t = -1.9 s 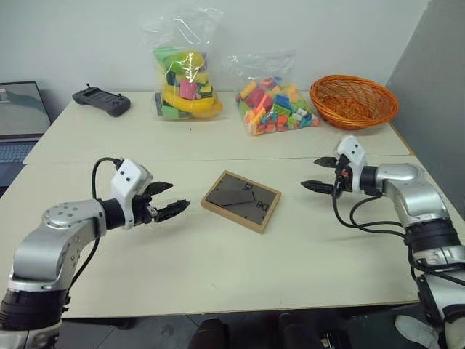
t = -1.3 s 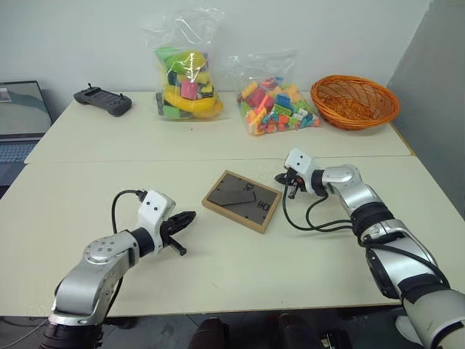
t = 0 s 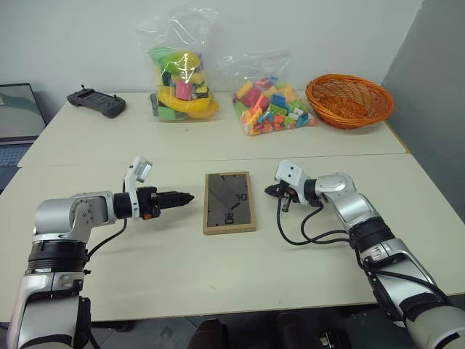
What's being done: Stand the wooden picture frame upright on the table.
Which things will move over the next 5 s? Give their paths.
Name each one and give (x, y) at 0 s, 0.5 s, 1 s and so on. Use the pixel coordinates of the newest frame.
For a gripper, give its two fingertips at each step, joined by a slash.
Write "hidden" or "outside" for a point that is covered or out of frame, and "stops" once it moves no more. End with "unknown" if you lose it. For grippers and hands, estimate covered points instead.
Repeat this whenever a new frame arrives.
wooden picture frame: (228, 202) (224, 202) (219, 203) (213, 199) (211, 172) (214, 169) (217, 170) (221, 171) (223, 169) (225, 166) (227, 163)
left gripper: (190, 198)/(194, 197) (200, 211)/(204, 208) (210, 214)/(214, 210) (216, 214)/(220, 209) (216, 194)/(219, 189) (219, 191)/(222, 186) (223, 196)/(227, 190) (225, 202)/(232, 196) (224, 209)/(233, 200) (226, 205)/(233, 198) (227, 201)/(232, 196)
right gripper: (267, 189)/(264, 190) (263, 192)/(261, 194) (260, 193)/(258, 195) (259, 193)/(257, 194) (262, 156)/(259, 161) (261, 158)/(253, 165) (250, 161)/(244, 161) (239, 158)/(235, 154) (236, 155)/(232, 150) (238, 152)/(234, 147) (240, 150)/(236, 145)

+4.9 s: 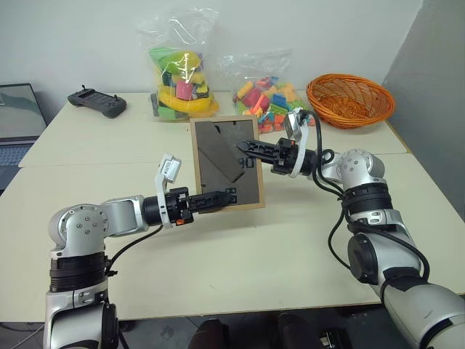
wooden picture frame: (227, 163) (230, 161) (232, 160) (231, 160) (232, 161) (231, 164) (232, 164) (234, 165) (234, 167) (233, 167) (236, 171)
right gripper: (240, 150)/(236, 145) (244, 149)/(240, 142) (263, 148)/(258, 137) (242, 142)/(237, 147) (224, 142)/(221, 157) (230, 139)/(224, 154) (220, 143)/(218, 162) (222, 139)/(215, 165) (233, 142)/(226, 167) (282, 127)/(272, 160) (274, 128)/(267, 161)

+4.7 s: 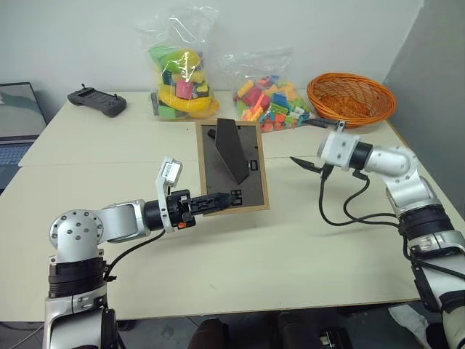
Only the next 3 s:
wooden picture frame: (232, 167) (238, 173) (239, 169) (240, 152) (242, 129) (240, 164) (240, 164)
left gripper: (230, 203)/(235, 198) (237, 209)/(243, 204) (238, 207)/(246, 198) (209, 178)/(228, 180) (174, 137)/(205, 159) (195, 177)/(223, 193) (201, 181)/(227, 200)
right gripper: (302, 121)/(290, 157) (256, 133)/(252, 163) (249, 150)/(251, 161) (250, 148)/(248, 156) (251, 148)/(243, 153) (251, 176)/(244, 182) (251, 174)/(244, 190)

